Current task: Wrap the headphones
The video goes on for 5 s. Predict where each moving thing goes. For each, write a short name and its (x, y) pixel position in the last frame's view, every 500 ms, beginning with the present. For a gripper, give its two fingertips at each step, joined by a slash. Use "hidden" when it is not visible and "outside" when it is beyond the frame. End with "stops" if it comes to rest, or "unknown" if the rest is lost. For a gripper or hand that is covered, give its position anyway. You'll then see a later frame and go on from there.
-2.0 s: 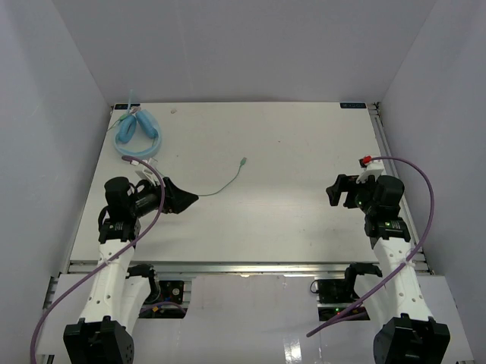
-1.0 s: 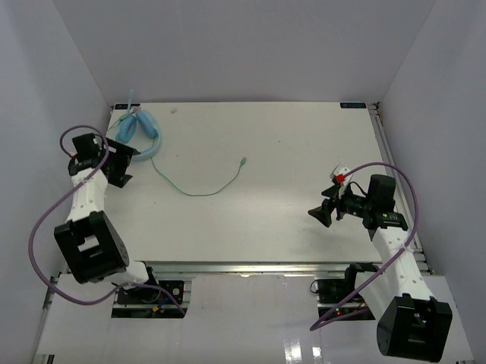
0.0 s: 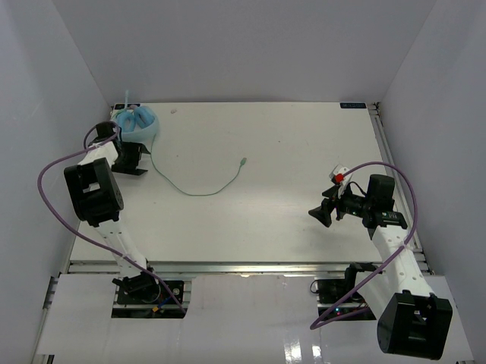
light blue headphones: (136, 124) (137, 126) (137, 126) (138, 127) (142, 130) (174, 137) (225, 148) (265, 164) (273, 149) (282, 124) (276, 113)
green headphone cable: (186, 176) (186, 176) (186, 176) (186, 176) (188, 177) (202, 173) (228, 163) (243, 171) (250, 182) (263, 180) (269, 174)
robot's left gripper: (146, 170)/(148, 154) (141, 153)/(143, 134) (141, 151)/(142, 130) (141, 155)/(143, 142) (142, 160)/(143, 155) (148, 151)/(151, 148) (201, 149)/(204, 149) (239, 163)/(242, 163) (246, 146)/(249, 146) (255, 125)/(258, 125) (252, 112)/(255, 112)
robot's right gripper: (308, 211)/(321, 194) (308, 211)/(321, 194) (309, 211)/(322, 194) (309, 211)/(322, 194) (309, 211)/(322, 194) (307, 216)/(318, 196) (307, 201)/(316, 175) (293, 189)/(297, 163) (272, 177)/(278, 156) (256, 169)/(258, 150) (242, 192)/(242, 173)

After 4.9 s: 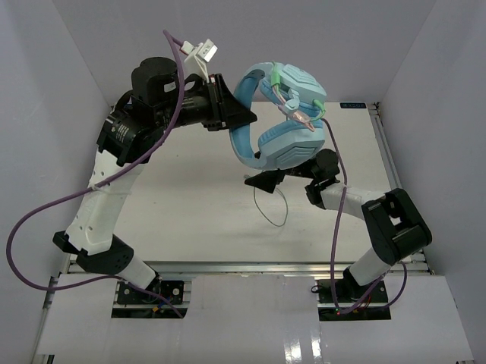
light blue headphones: (279, 118) (268, 102) (245, 100) (248, 117) (254, 160) (264, 189) (273, 174) (285, 137) (293, 97) (281, 89) (271, 94)
green headphone cable: (270, 178) (266, 163) (263, 156) (258, 153) (274, 168) (289, 177) (284, 167) (287, 144) (291, 120) (283, 119) (276, 122)
robot's left gripper: (253, 117)/(257, 117) (241, 100)/(245, 100) (200, 104)/(205, 103) (213, 115)/(217, 114) (222, 162)/(226, 162) (239, 174)/(242, 176) (249, 169)/(252, 171) (254, 124)/(258, 125) (255, 88)/(259, 88) (234, 86)/(239, 85) (213, 103)/(216, 101)
robot's right gripper: (244, 180)/(244, 160) (243, 214)/(241, 201) (256, 209)/(256, 209) (279, 194)/(279, 193) (312, 133)/(312, 132) (297, 142)/(298, 141) (288, 158)/(289, 157) (272, 179)/(272, 168) (265, 185)/(264, 185) (269, 189)/(269, 189) (269, 200)/(269, 200)

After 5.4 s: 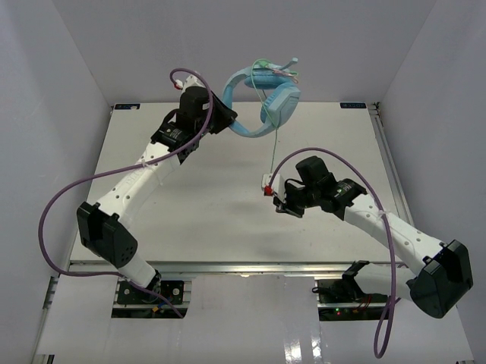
light blue headphones: (262, 99) (259, 104) (266, 118) (275, 154) (278, 181) (276, 184) (274, 189) (271, 188) (260, 177) (251, 166) (249, 159)
green headphone cable: (270, 125) (271, 128) (274, 133) (276, 160) (275, 185) (274, 187) (275, 190) (273, 188) (261, 175) (252, 163) (251, 156)
robot's left gripper: (232, 115)/(234, 113) (228, 115)/(230, 113) (238, 138)/(241, 136) (249, 158)/(252, 157) (248, 184)/(252, 184) (249, 176)/(253, 177) (249, 175)/(253, 176) (248, 181)/(251, 182) (242, 180)/(245, 181) (219, 168)/(222, 168) (213, 163)/(226, 159)
robot's right gripper: (276, 210)/(276, 210) (292, 205)/(292, 204) (297, 201)/(297, 200) (301, 168)/(301, 168) (307, 163)/(307, 162) (307, 157)/(307, 156) (304, 157)/(304, 156) (308, 161)/(309, 147) (320, 160)/(328, 140) (312, 194)/(326, 172) (306, 216)/(321, 194)

